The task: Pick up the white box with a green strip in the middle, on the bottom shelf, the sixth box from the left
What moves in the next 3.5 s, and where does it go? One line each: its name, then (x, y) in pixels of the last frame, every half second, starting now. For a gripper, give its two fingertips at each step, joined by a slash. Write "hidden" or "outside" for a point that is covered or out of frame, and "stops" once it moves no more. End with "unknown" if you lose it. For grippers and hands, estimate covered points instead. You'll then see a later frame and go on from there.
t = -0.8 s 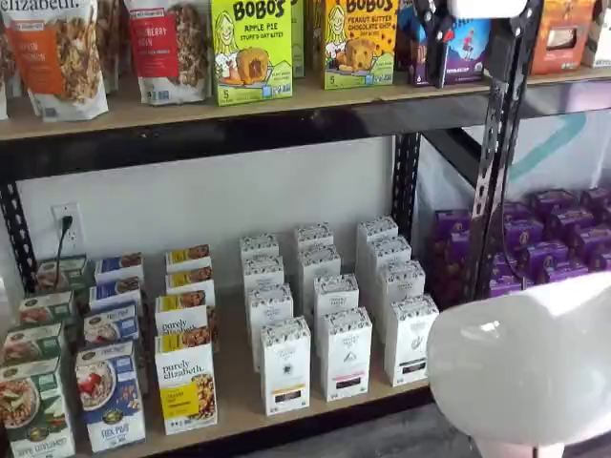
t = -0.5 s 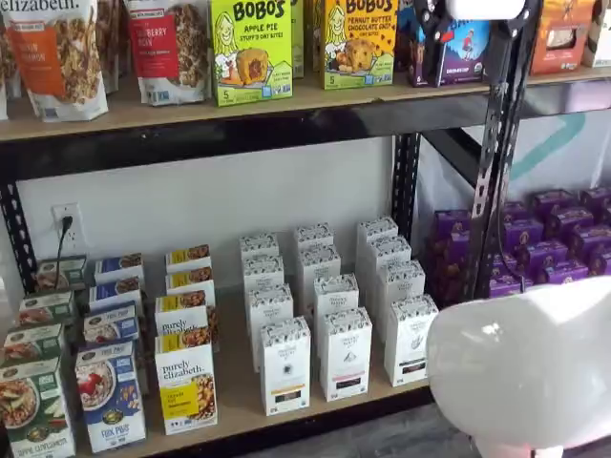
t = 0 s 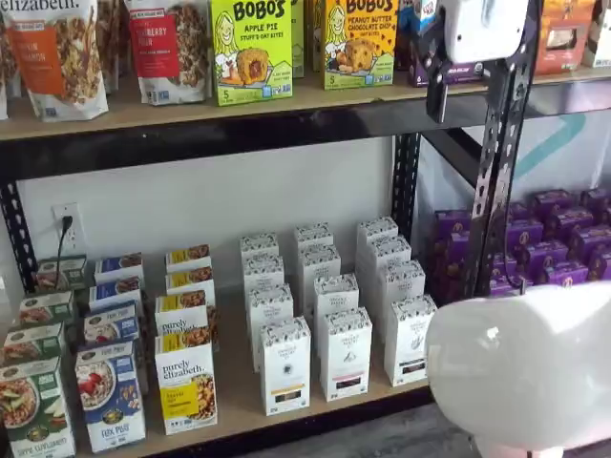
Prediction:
robot gripper with black fingers: (438, 122)/(499, 119) (430, 189)/(486, 187) (419, 226)/(474, 224) (412, 263)/(465, 260) (407, 301)/(457, 298) (401, 325)/(450, 321) (395, 339)/(442, 335) (390, 350)/(436, 345)

